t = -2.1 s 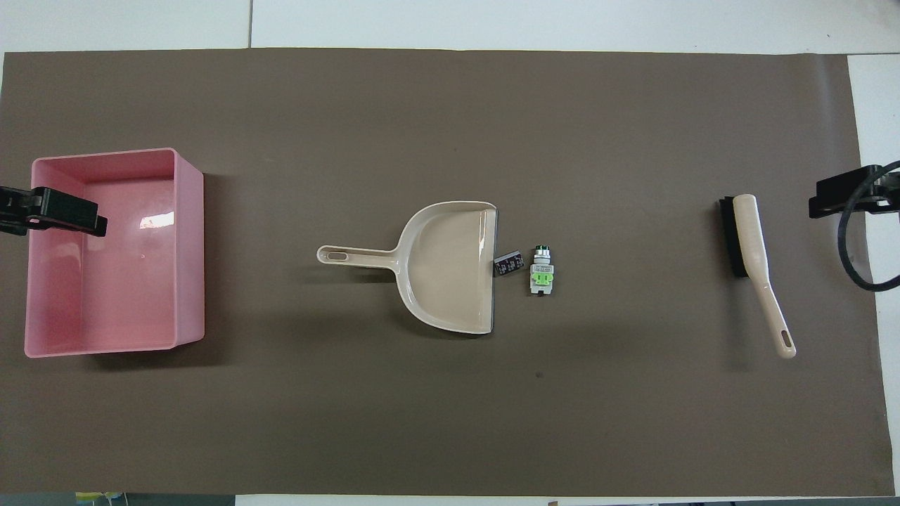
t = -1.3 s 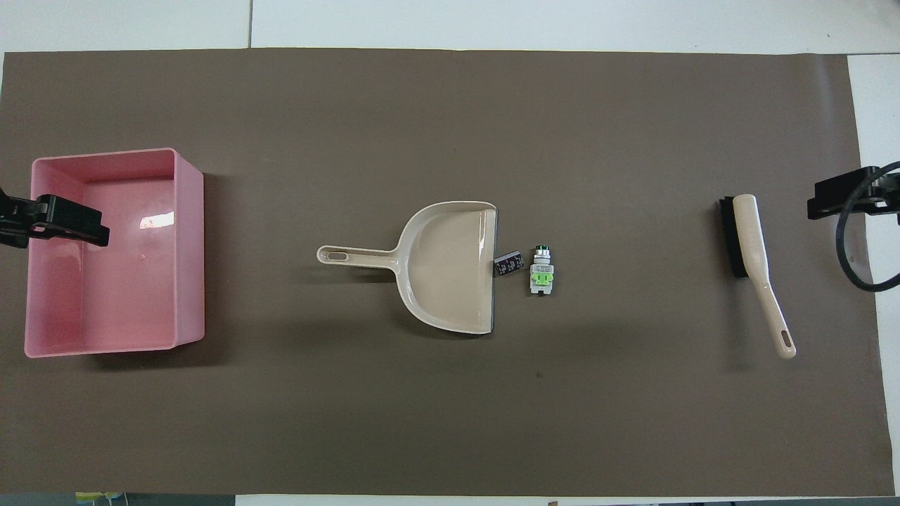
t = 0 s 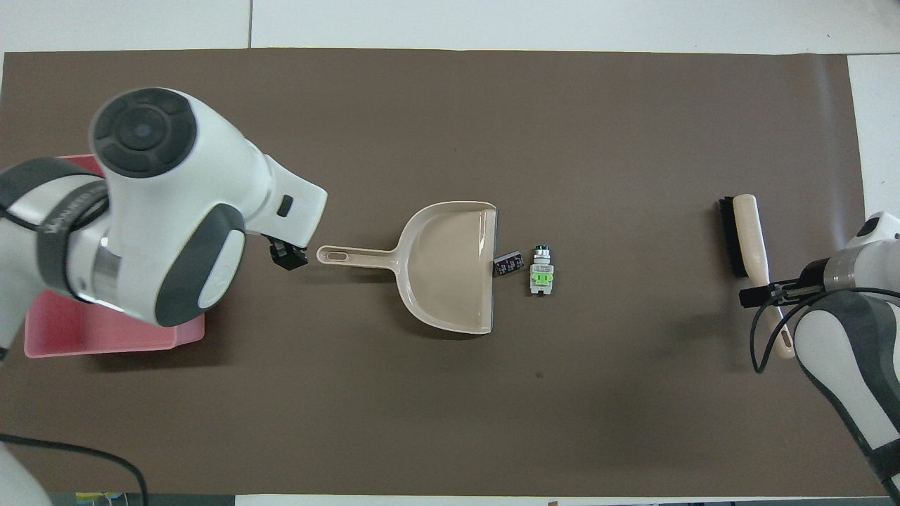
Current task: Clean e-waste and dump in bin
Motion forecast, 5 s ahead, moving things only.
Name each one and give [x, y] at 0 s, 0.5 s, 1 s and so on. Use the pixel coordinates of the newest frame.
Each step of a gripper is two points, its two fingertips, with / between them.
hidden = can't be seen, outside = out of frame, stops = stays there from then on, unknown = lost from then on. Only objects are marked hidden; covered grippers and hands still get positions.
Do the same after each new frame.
beige dustpan: [427, 266] [427, 266] [427, 266] [427, 266] [427, 266] [427, 264] [423, 258] [405, 260] [399, 266] [405, 264] [410, 266]
beige hand brush with black bristles: [754, 267] [754, 267] [754, 267] [754, 266] [734, 253] [645, 257] [603, 289] [590, 296] [580, 291] [535, 295] [467, 316]
grey push-button switch with green and orange sides: [541, 271] [541, 271] [541, 271] [541, 271] [541, 271] [541, 271] [541, 271] [541, 271] [539, 272] [520, 275] hidden
robot's left gripper: [296, 243]/[273, 187] [355, 258]/[344, 204] [377, 277]/[368, 225] [385, 286]/[377, 235] [384, 285]/[377, 237] [382, 285]/[376, 243] [377, 268]/[375, 251] [357, 270]/[355, 252] [351, 275]/[349, 256] [358, 272]/[357, 253] [362, 276]/[361, 258]
robot's right gripper: [799, 289]/[745, 297] [796, 296]/[744, 303] [790, 302]/[746, 307] [771, 302]/[757, 304] [753, 289]/[738, 290] [652, 298]/[636, 300] [623, 335]/[608, 337] [611, 343]/[597, 345] [603, 335]/[589, 337] [557, 338]/[544, 341] [480, 360]/[467, 364]

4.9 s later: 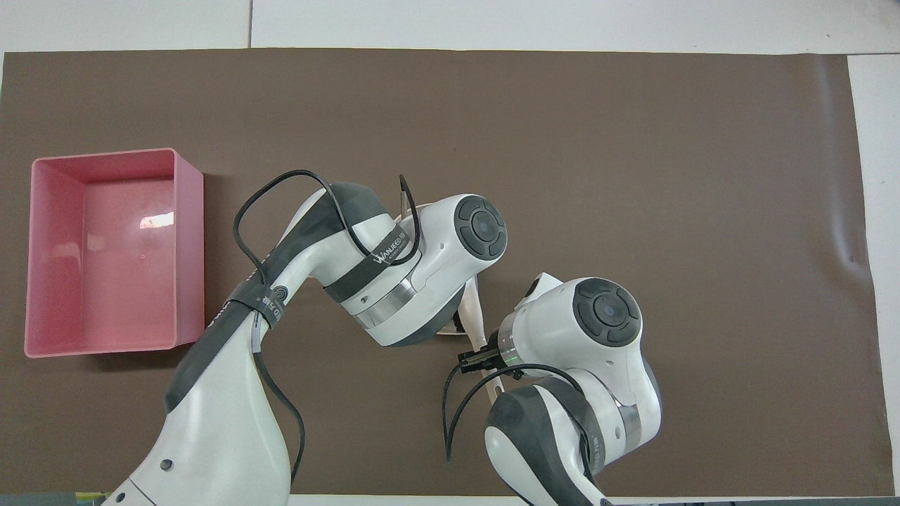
beige dustpan: [408, 266] [417, 268] [423, 268] [424, 266] [373, 246] [260, 217] [136, 202] [26, 203] [2, 230] [23, 244] [20, 253]
beige hand brush with black bristles: [472, 312] [465, 319] [479, 313] [557, 318] [679, 276] [739, 253] [740, 262] [739, 273] [745, 278] [754, 284] [752, 284]
black capacitor: hidden hidden hidden [460, 221] [378, 219] [247, 206] [125, 197] [13, 201] hidden [84, 250] [173, 272]
grey push-button switch with green and orange sides: hidden hidden [432, 311] [425, 308] [370, 289] [259, 264] [141, 254] [34, 257] hidden [9, 289] [38, 287]
robot's left gripper: [362, 276]/[361, 257] [368, 274]/[369, 256] [374, 273]/[375, 255] [369, 268]/[370, 250] [316, 246]/[318, 226] [189, 223]/[191, 202] [80, 212]/[80, 190] outside outside outside outside
robot's right gripper: [491, 358]/[477, 362] [469, 356]/[455, 359] [502, 361]/[489, 365] [566, 371]/[550, 375] [714, 312]/[697, 314] [758, 283]/[742, 285] [759, 305]/[744, 307] [756, 311]/[741, 312] [760, 316]/[746, 317] [773, 321]/[758, 323] [772, 320]/[758, 322]

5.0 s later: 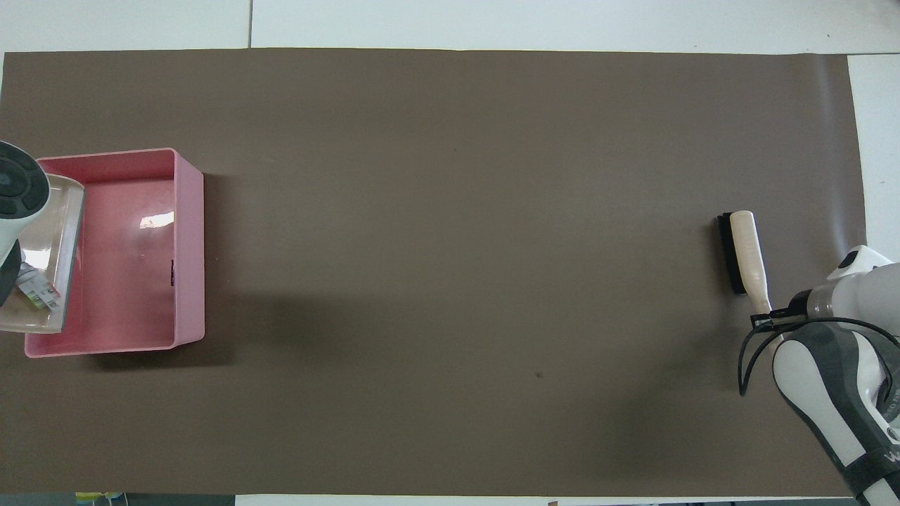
beige dustpan: [20, 253] [20, 258] [47, 232] [219, 248] [344, 258] [395, 260] [409, 258] [417, 258] stops
black capacitor: [173, 273] [143, 245] hidden hidden [86, 201] [86, 201] [86, 201] [86, 201] [86, 201] [86, 201] hidden
grey push-button switch with green and orange sides: [37, 287] [153, 330] [153, 330] [153, 330] hidden [153, 330] stops
robot's left gripper: outside outside outside [131, 233]/[137, 212] [289, 251]/[293, 232] [351, 256]/[353, 238] [362, 253]/[364, 235] [368, 259]/[370, 234] [360, 267]/[359, 212] [293, 272]/[253, 227] [233, 241]/[170, 230]
robot's right gripper: [772, 320]/[758, 322] [774, 320]/[756, 322] [811, 304]/[755, 310] [871, 245]/[796, 246] outside/[858, 230] outside/[849, 239] outside/[825, 235] stops

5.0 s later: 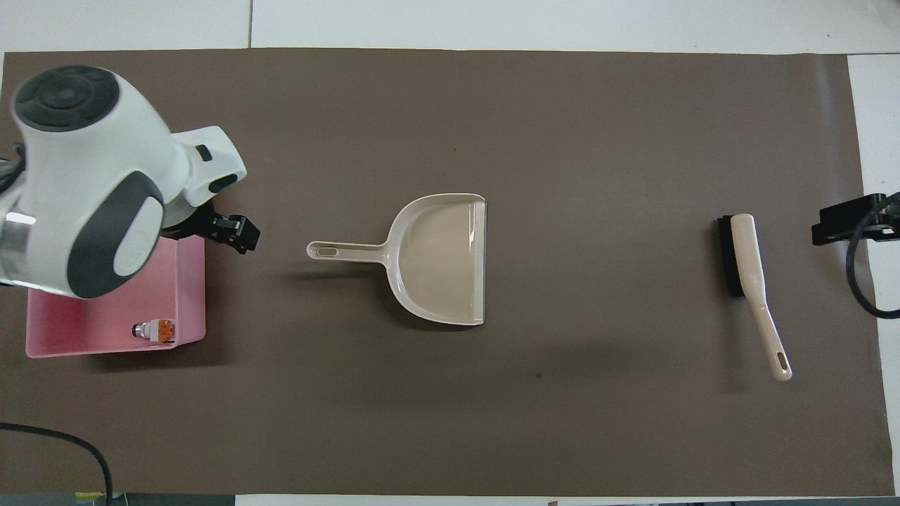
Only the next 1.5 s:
robot's left gripper: [234, 241]/[171, 230] [130, 193]/[57, 196] [79, 205]/[1, 212] [56, 236]/outside

